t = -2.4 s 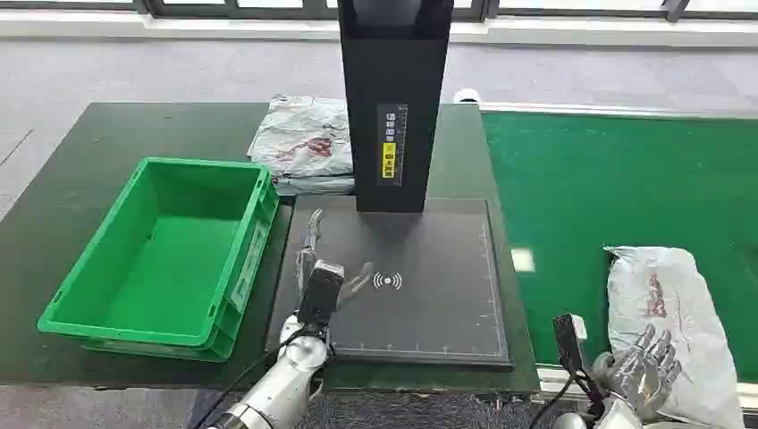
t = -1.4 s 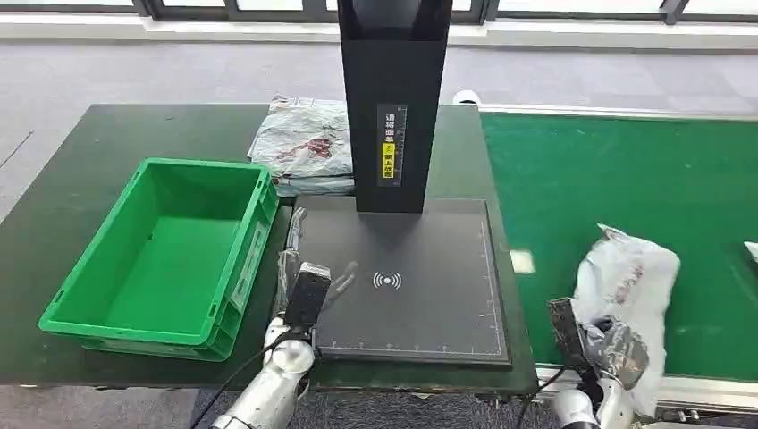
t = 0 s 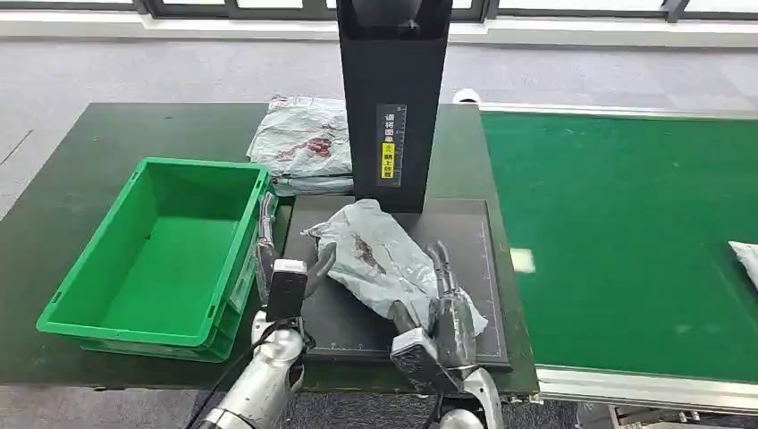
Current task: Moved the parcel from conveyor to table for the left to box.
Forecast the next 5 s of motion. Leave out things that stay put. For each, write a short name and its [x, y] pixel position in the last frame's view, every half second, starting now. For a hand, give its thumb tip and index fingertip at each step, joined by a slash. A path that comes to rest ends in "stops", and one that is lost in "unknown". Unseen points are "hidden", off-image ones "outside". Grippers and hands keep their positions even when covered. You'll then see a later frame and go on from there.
grey mailer bag with dark red print: [391, 268] [391, 280] [391, 290] [381, 288] [317, 240] [171, 187] [110, 236] [155, 275] stops
white mailer bag with red graphic: [747, 262] [745, 266] [743, 269] [741, 274] [738, 278] [736, 282] [733, 287] [730, 292] [728, 295] [726, 297] [723, 299]
left robot hand: [333, 245]/[270, 194] [378, 293]/[346, 226] [402, 314]/[401, 260] [392, 306]/[398, 276] [318, 265]/[315, 237] [163, 214]/[139, 175] [145, 225]/[122, 186] [217, 210]/[181, 175] [212, 192]/[135, 154] [268, 212]/[206, 162] [330, 241]/[284, 184]
right robot hand: [397, 305]/[432, 247] [420, 281]/[454, 243] [442, 267]/[471, 241] [471, 275]/[493, 238] [483, 280]/[512, 237] [473, 281]/[520, 241] [475, 287]/[524, 246] [479, 292]/[530, 251] [481, 292]/[532, 252] [478, 284]/[526, 246] [477, 278]/[523, 238]

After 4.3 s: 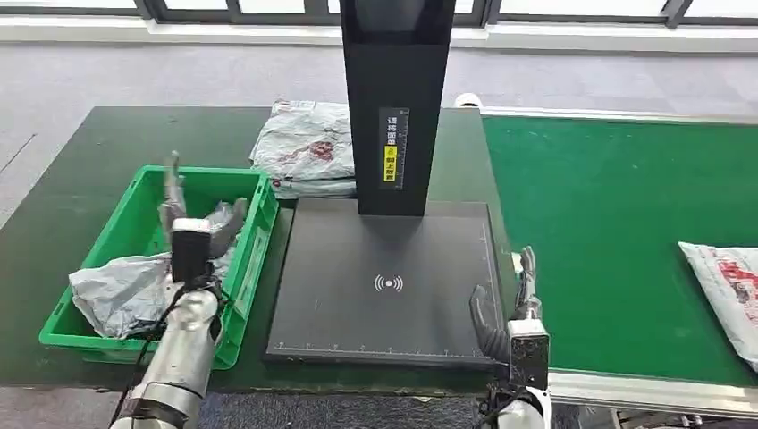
white mailer bag with red graphic: [727, 296] [725, 298] [722, 301] [719, 302] [716, 305] [714, 307] [711, 310] [710, 313] [708, 316] stops
left robot hand: [243, 200]/[175, 153] [305, 229]/[253, 175] [368, 258]/[330, 197] [381, 269]/[346, 210] [381, 274]/[346, 215] [383, 268]/[346, 211] [375, 262]/[336, 208] [359, 263]/[319, 212] [345, 263]/[303, 215] stops
right robot hand: [478, 287]/[527, 249] [477, 280]/[524, 241] [476, 274]/[521, 234] [557, 292]/[605, 258] [661, 362]/[708, 329] [692, 389]/[739, 357] [684, 377]/[734, 344] [669, 365]/[710, 340] [644, 337]/[676, 319] [595, 267]/[628, 250] [615, 283]/[662, 257]

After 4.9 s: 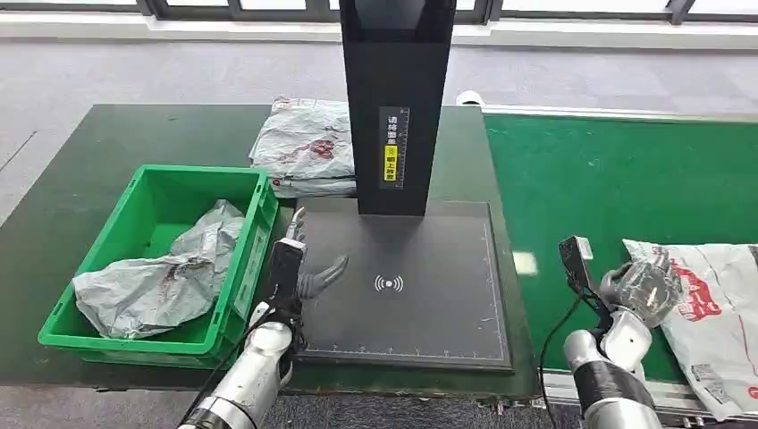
white mailer bag with red graphic: [705, 318] [703, 314] [701, 311] [604, 307] [483, 303] [409, 303] [405, 307] [404, 311] [410, 318] [375, 288] [301, 272]
left robot hand: [346, 257]/[303, 209] [345, 257]/[303, 210] [345, 257]/[302, 211] [344, 253]/[301, 205] [344, 247]/[299, 197] [342, 244]/[296, 193] [335, 244]/[288, 196] [349, 261]/[317, 219] [397, 302]/[406, 273] [353, 251]/[340, 222] [274, 239]/[257, 208]
right robot hand: [609, 276]/[659, 249] [639, 311]/[677, 290] [669, 346]/[695, 332] [561, 336]/[581, 320] [418, 314]/[433, 296] [342, 289]/[356, 260] [383, 262]/[415, 218] [430, 249]/[485, 200] [447, 250]/[505, 200] [450, 263]/[509, 216] [456, 269]/[518, 223]

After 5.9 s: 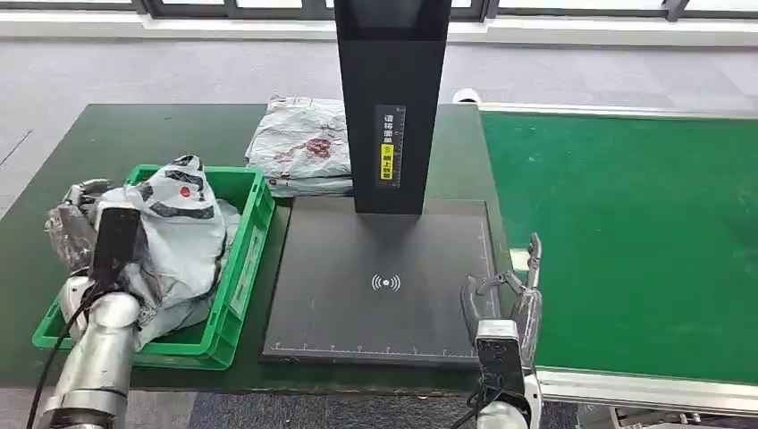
white mailer bag with black lettering: hidden hidden hidden hidden hidden [756, 218] [754, 231] [751, 237] [750, 254] [747, 265] [745, 274]
left robot hand: [133, 216]/[109, 184] [181, 206]/[115, 161] [176, 186]/[97, 140] [212, 197]/[152, 142] [346, 231]/[308, 164] [394, 245]/[358, 187] [388, 243]/[348, 188] [385, 239]/[340, 187] stops
right robot hand: [468, 280]/[534, 236] [464, 279]/[529, 231] [476, 282]/[540, 237] [478, 276]/[544, 231] [464, 254]/[525, 209] [462, 263]/[519, 223] stops

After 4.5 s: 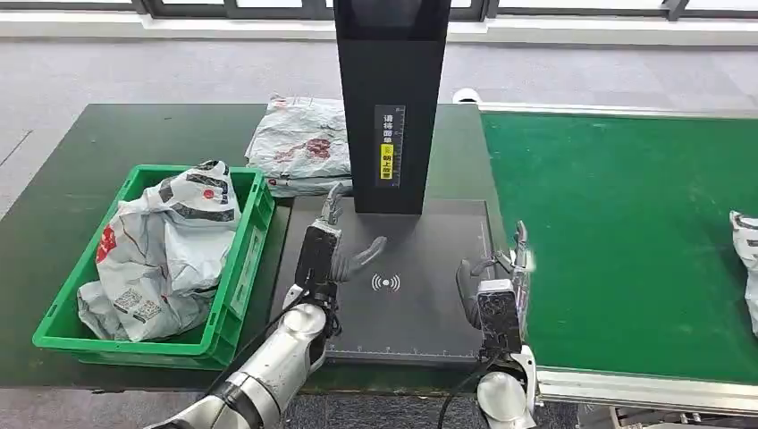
white mailer bag with black lettering: [747, 265] [745, 274] [742, 280] [739, 284] [736, 285] [734, 287] [730, 288] [727, 289] [724, 290] stops
right robot hand: [463, 262]/[521, 222] [463, 262]/[520, 222] [462, 262]/[519, 223] [462, 265]/[518, 225] [461, 268]/[517, 228] [460, 269]/[515, 228] [459, 272]/[515, 230] [461, 274]/[517, 232] [495, 281]/[554, 242] [536, 290]/[599, 254] [576, 301]/[641, 269]

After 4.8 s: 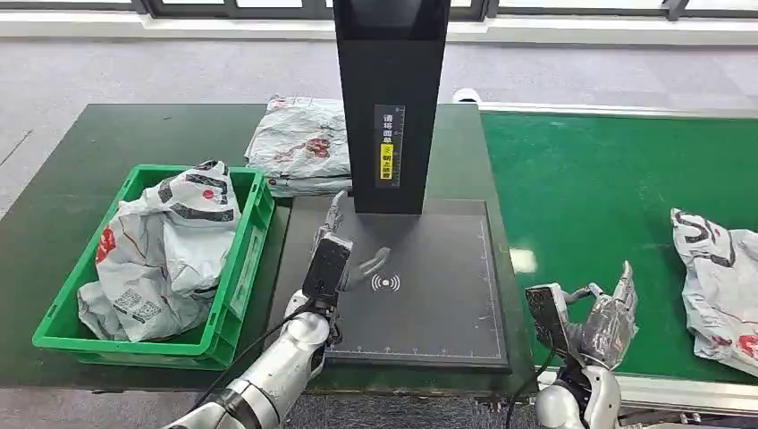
white mailer bag with black lettering: [720, 292] [717, 293] [714, 294] [711, 295] [708, 297] [637, 288] [549, 275] [462, 263] [434, 270] [425, 278] [431, 276]
left robot hand: [387, 249]/[345, 192] [387, 248]/[344, 191] [386, 248]/[344, 189] [384, 247]/[341, 188] [376, 243]/[331, 184] [369, 241]/[322, 182] [361, 240]/[314, 181] [354, 240]/[305, 179] [354, 232]/[302, 175] stops
right robot hand: [560, 295]/[627, 262] [599, 309]/[664, 281] [638, 324]/[701, 299] [669, 337]/[725, 318] [667, 346]/[697, 335] [595, 332]/[614, 318] [505, 313]/[516, 292] [415, 294]/[419, 266] [383, 297]/[394, 259] [374, 299]/[394, 248] [391, 281]/[415, 213]

